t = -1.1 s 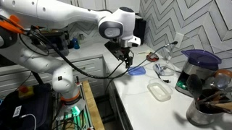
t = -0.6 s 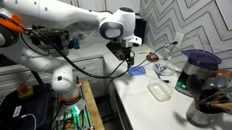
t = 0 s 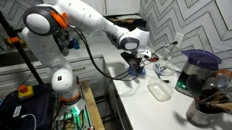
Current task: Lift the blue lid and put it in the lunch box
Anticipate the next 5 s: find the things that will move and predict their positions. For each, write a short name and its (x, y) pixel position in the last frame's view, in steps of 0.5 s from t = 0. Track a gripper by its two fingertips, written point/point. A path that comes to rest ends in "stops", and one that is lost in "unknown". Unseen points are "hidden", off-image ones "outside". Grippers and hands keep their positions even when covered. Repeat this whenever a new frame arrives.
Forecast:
blue plastic lid: (137, 71) (137, 71) (137, 71) (136, 71) (136, 71) (142, 68) (149, 63) (150, 63) (155, 69) (158, 71) (161, 80)
gripper: (137, 76)/(130, 69) (143, 74)/(138, 68) (144, 76)/(140, 71) (141, 76)/(139, 74) (142, 75)/(141, 74) (150, 71)/(149, 70) (159, 62)/(158, 62) (160, 63)/(159, 63) (167, 67)/(165, 67) (169, 70)/(168, 69) (173, 76)/(172, 76)

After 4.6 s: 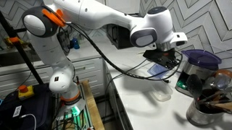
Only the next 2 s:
blue plastic lid: (158, 72) (161, 83) (160, 86) (159, 90) (161, 89)
gripper: (171, 69)/(170, 69) (174, 78)/(173, 77) (177, 81)/(175, 81) (173, 87)/(172, 87) (175, 85)/(168, 81)

